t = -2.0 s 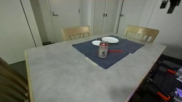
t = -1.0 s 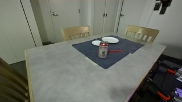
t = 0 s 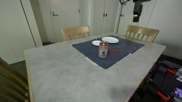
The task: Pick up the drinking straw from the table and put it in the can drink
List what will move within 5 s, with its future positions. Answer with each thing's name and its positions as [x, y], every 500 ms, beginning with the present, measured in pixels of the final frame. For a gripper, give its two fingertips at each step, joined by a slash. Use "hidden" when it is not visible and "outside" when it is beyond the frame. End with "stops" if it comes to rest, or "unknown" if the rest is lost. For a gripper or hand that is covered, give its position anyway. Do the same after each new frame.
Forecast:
gripper: [136, 22]/[135, 22] [126, 25]/[128, 27] [122, 33]/[124, 36] [121, 32]/[122, 35] [119, 38]/[122, 42] [118, 43]/[121, 47] [114, 45]/[118, 50] [115, 49]/[119, 54] [116, 48]/[120, 53] [118, 48]/[121, 51] [119, 49]/[120, 51]

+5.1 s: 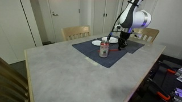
orange drinking straw: [110, 50] [111, 49] [113, 48] [112, 40] [113, 25] [113, 13] [112, 11] [112, 11] [111, 15] [111, 20] [110, 21]
gripper: [119, 49]/[120, 50] [121, 49]/[121, 50] [123, 50]/[123, 51] [123, 40]/[123, 41] [125, 21]/[125, 21] [125, 9]/[125, 9] [125, 7]/[126, 7] [124, 2]/[125, 2] [118, 5]/[119, 5] [116, 5]/[117, 5] [113, 7]/[114, 7]

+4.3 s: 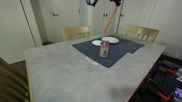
orange drinking straw: [111, 19] [111, 21] [110, 22] [109, 24] [108, 26] [106, 28] [104, 31] [104, 30] [104, 30] [104, 34] [103, 38]
gripper: [117, 5]/[118, 5] [114, 6]/[115, 6] [112, 7]/[113, 7] [110, 10]/[111, 10] [109, 13]/[110, 13] [108, 14]/[109, 14] [106, 16]/[107, 16] [106, 14]/[107, 14] [106, 14]/[107, 14] [103, 14]/[109, 14] [100, 14]/[112, 13]

